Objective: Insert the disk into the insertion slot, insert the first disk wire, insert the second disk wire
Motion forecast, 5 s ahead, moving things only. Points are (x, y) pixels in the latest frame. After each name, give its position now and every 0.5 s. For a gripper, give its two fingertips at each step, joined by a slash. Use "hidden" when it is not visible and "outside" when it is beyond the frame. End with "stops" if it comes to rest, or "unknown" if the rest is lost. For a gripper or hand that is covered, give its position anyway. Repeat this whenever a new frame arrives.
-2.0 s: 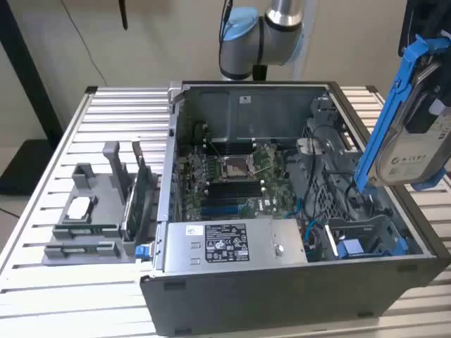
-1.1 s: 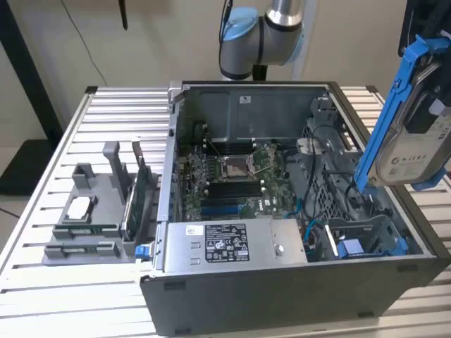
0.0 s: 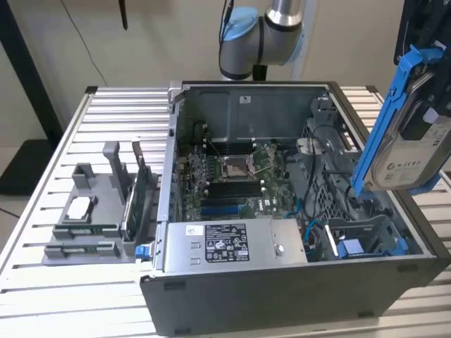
hard disk in blue caddy: (414, 126) (407, 128) (403, 131) (404, 133) (404, 136) (404, 139) (403, 141) (403, 143) (402, 145) (400, 149) (399, 153)
black Robotiq gripper: (411, 137)/(406, 127) (404, 139)/(400, 129) (400, 141)/(396, 131) (401, 144)/(397, 134) (401, 146)/(397, 136) (401, 149)/(397, 139) (400, 151)/(396, 141) (399, 153)/(395, 143) (398, 155)/(394, 145) (397, 158)/(392, 148) (395, 162)/(390, 152)

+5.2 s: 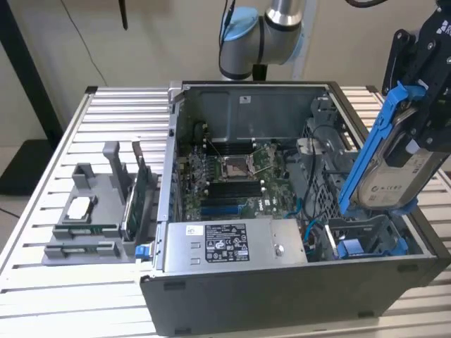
hard disk in blue caddy: (398, 154) (395, 161) (393, 166) (392, 168) (391, 169) (390, 171) (389, 174) (388, 179) (386, 183) (384, 188) (383, 192)
black Robotiq gripper: (394, 163)/(390, 154) (390, 169)/(386, 160) (388, 174)/(384, 164) (387, 177)/(383, 167) (386, 177)/(381, 167) (385, 178)/(380, 168) (383, 181)/(379, 171) (382, 186)/(378, 176) (380, 190)/(376, 181) (379, 195)/(375, 186) (377, 201)/(373, 191)

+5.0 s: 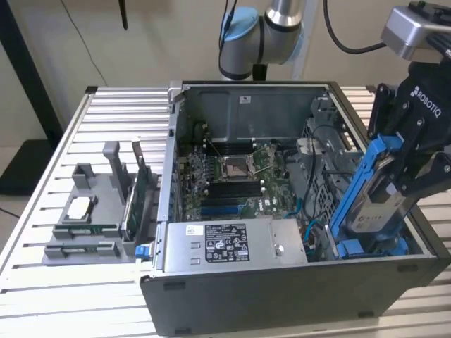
hard disk in blue caddy: (383, 192) (378, 201) (374, 211) (369, 220) (360, 239) (348, 262) stops
black Robotiq gripper: (377, 201)/(373, 191) (376, 204)/(369, 190) (374, 208)/(365, 190) (373, 211)/(362, 190) (372, 214)/(359, 190) (372, 212)/(359, 188) (371, 209)/(358, 185) (370, 205)/(357, 181) (369, 197)/(358, 173) (367, 189)/(359, 165) (366, 187)/(359, 163)

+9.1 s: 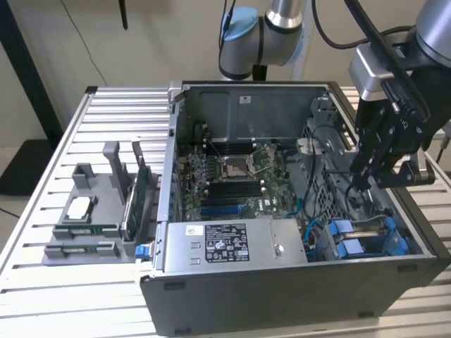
black Robotiq gripper: (361, 187)/(355, 169) (360, 186)/(356, 171) (359, 185)/(356, 174) (359, 184)/(356, 176) (359, 186)/(357, 179) (359, 189)/(357, 182) (359, 192)/(357, 185) (360, 196)/(358, 189) (362, 199)/(359, 192) stops

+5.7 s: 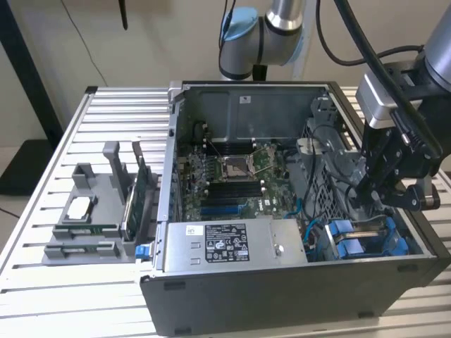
black disk wire: (344, 181) (344, 181) (344, 181) (345, 182) (347, 182) (350, 182) (353, 182) (355, 183) (356, 184) stops
black Robotiq gripper: (363, 201)/(361, 195) (363, 201)/(361, 195) (363, 202)/(361, 196) (364, 203)/(362, 197) (366, 205)/(364, 198) (369, 206)/(367, 199) (372, 207)/(370, 201) (373, 210)/(371, 204) (374, 214)/(372, 208) (375, 217)/(373, 211) (376, 220)/(373, 213)

